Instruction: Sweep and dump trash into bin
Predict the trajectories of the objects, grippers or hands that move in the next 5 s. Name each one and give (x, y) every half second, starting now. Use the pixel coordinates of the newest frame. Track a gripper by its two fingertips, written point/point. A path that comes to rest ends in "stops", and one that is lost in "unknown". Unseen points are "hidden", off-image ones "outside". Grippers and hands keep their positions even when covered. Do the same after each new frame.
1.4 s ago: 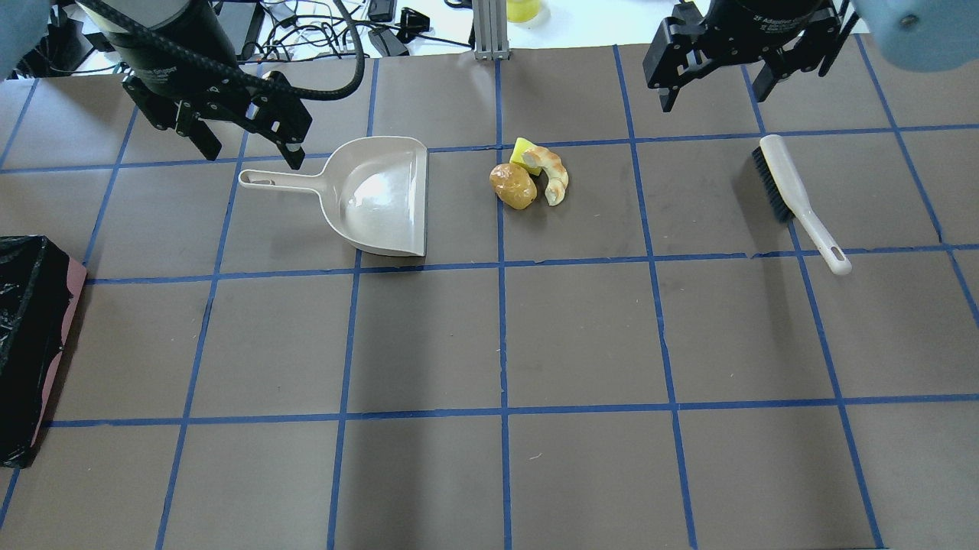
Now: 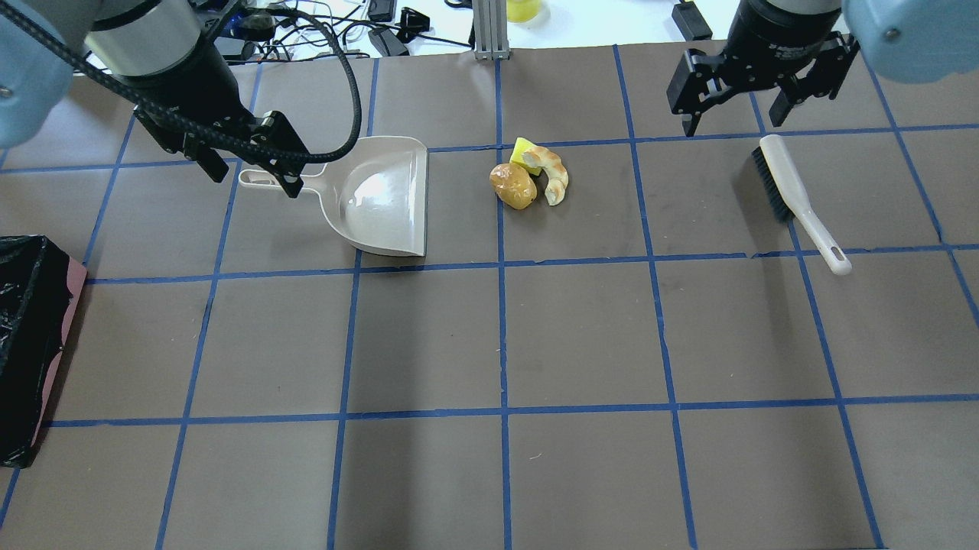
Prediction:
white hand brush with black bristles: (795, 199) (795, 199) (795, 199) (795, 199) (795, 199) (795, 198) (794, 196) (793, 194) (758, 183) (685, 181) (632, 185)
robot's left gripper: (227, 179)/(297, 194) (236, 181)/(271, 226) (238, 150)/(222, 205) (246, 131)/(230, 179) (259, 147)/(250, 189) (278, 164)/(269, 204) (284, 171)/(275, 207) (284, 182)/(280, 197) stops
robot's right gripper: (691, 130)/(771, 122) (774, 185)/(841, 171) (798, 214)/(854, 199) (798, 250)/(849, 235) (801, 260)/(851, 247) (802, 260)/(847, 250) (814, 256)/(833, 252) (814, 252)/(831, 249) (775, 239)/(792, 236) (689, 232)/(707, 229) (623, 249)/(641, 247)

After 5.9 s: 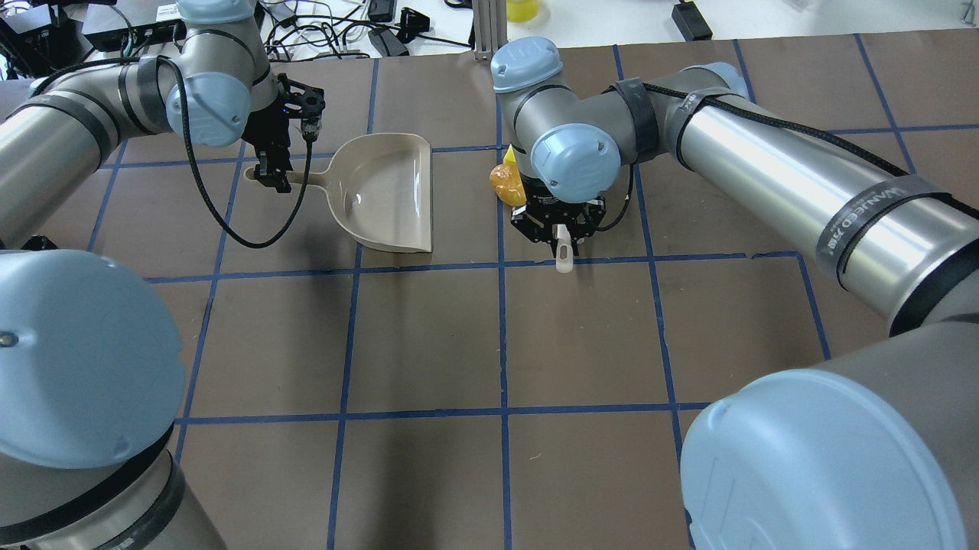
white hand brush with black bristles: (561, 194) (529, 194) (490, 197) (445, 206) (403, 215) (415, 205) (428, 196) (444, 194) (494, 162) (472, 168) (450, 173)
yellow sponge piece: (520, 156) hidden (438, 156) hidden hidden hidden hidden hidden (449, 153) (437, 153) (424, 153)
golden-brown bread roll: (512, 186) (488, 193) (458, 203) hidden hidden hidden (372, 218) (372, 216) (373, 216) (369, 219) (364, 222)
robot's right gripper: (560, 254)/(576, 253) (531, 254)/(547, 253) (493, 256)/(509, 255) (438, 266)/(453, 267) (380, 275)/(396, 278) (368, 269)/(384, 272) (417, 253)/(434, 253) (451, 251)/(468, 251) (492, 220)/(509, 218) (491, 211)/(507, 209) (464, 224)/(480, 223)

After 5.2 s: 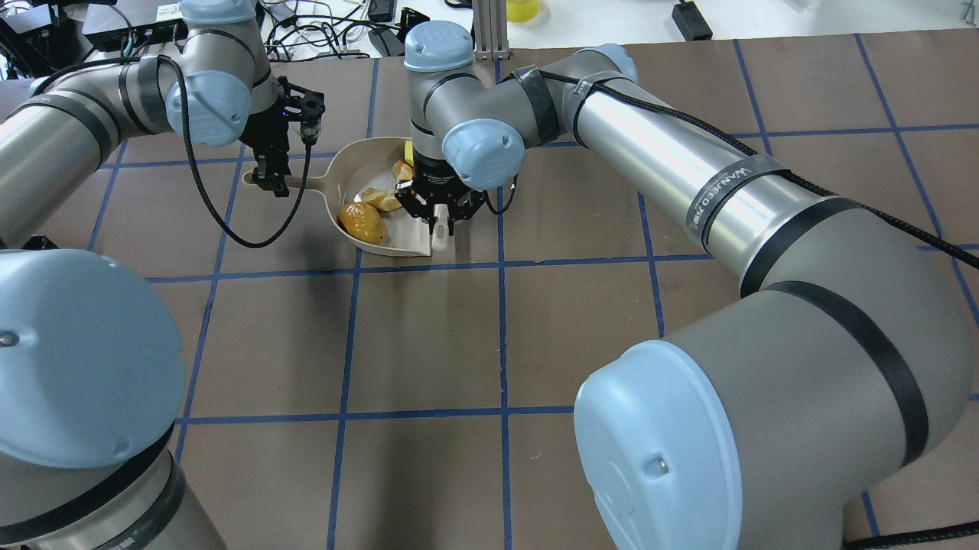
beige dustpan: (366, 194) (366, 194) (366, 194) (367, 195) (365, 181) (314, 172) (210, 183) (64, 216) hidden hidden hidden
white hand brush with black bristles: (441, 176) (407, 173) (395, 170) (398, 158) (488, 125) (638, 112) (749, 135) (775, 167) (786, 187) (789, 194) (793, 197)
yellow sponge piece: (419, 153) hidden hidden hidden (407, 144) (359, 135) (258, 148) (91, 180) hidden hidden hidden
curved croissant: (392, 188) hidden hidden (387, 188) (388, 175) (339, 167) (233, 180) (67, 213) hidden hidden hidden
golden-brown bread roll: (363, 223) (366, 226) (367, 228) (371, 228) (369, 213) (317, 209) (205, 223) hidden hidden hidden hidden
robot's left gripper: (286, 184)/(284, 198) (287, 185)/(285, 199) (288, 186)/(285, 200) (289, 186)/(286, 200) (286, 176)/(284, 191) (234, 172)/(231, 187) (126, 182)/(119, 197) outside outside outside outside
robot's right gripper: (438, 231)/(454, 232) (381, 232)/(397, 236) (368, 225)/(384, 231) (357, 216)/(373, 224) (471, 183)/(489, 186) (627, 170)/(646, 171) (758, 191)/(776, 190) (801, 232)/(818, 230) (803, 244)/(820, 242) (808, 249)/(826, 248) (813, 252)/(830, 251)

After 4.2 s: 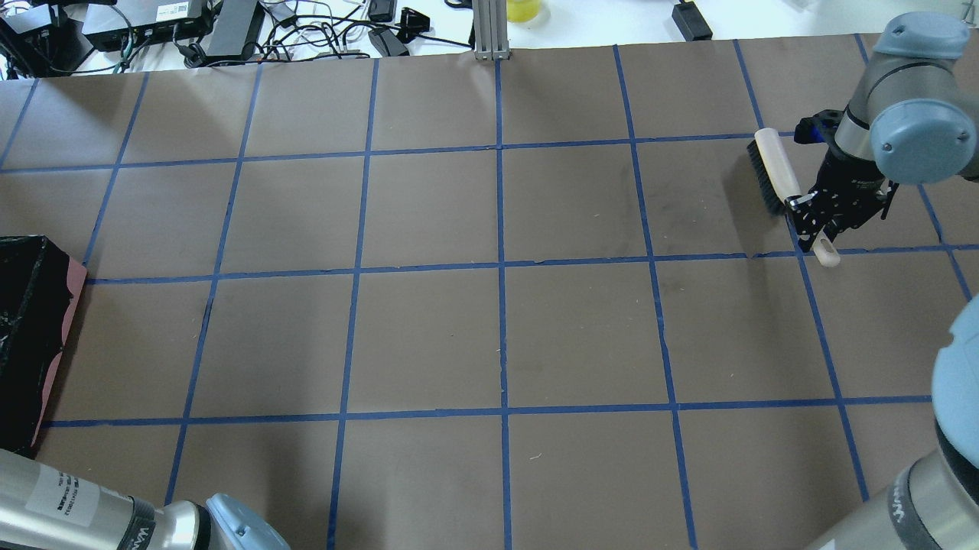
beige dustpan: hidden hidden hidden hidden hidden hidden hidden hidden (44, 206) (142, 175) (278, 160)
robot's left gripper: outside outside outside outside outside outside outside outside outside (112, 132)/(104, 151) (229, 135)/(223, 151)
robot's right gripper: (805, 247)/(822, 246) (812, 250)/(830, 248) (812, 254)/(830, 252) (802, 259)/(834, 256) (796, 258)/(841, 253) (807, 197)/(871, 191) (867, 109)/(950, 103) (819, 76)/(908, 75) (705, 115)/(794, 117) (689, 146)/(775, 143) (690, 130)/(775, 126)

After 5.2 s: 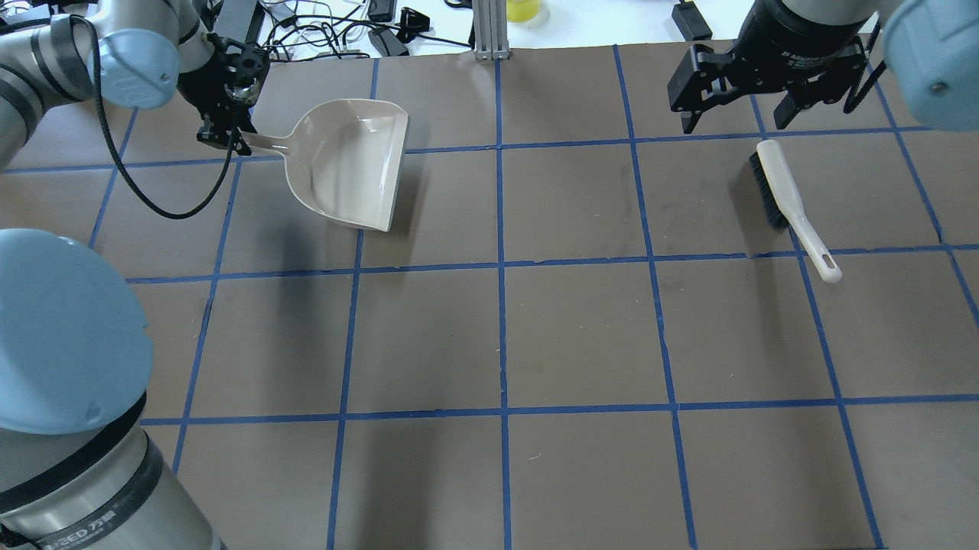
beige dustpan: (333, 160) (347, 181) (347, 184) (346, 185) (338, 187) stops
robot's left gripper: (253, 142)/(247, 157) (272, 160)/(266, 174) (268, 162)/(263, 176) (265, 167)/(261, 181) (247, 168)/(241, 189) (264, 148)/(260, 173) (294, 131)/(295, 160) (264, 121)/(278, 151) (237, 134)/(274, 151) (214, 146)/(264, 149) (193, 144)/(267, 145)

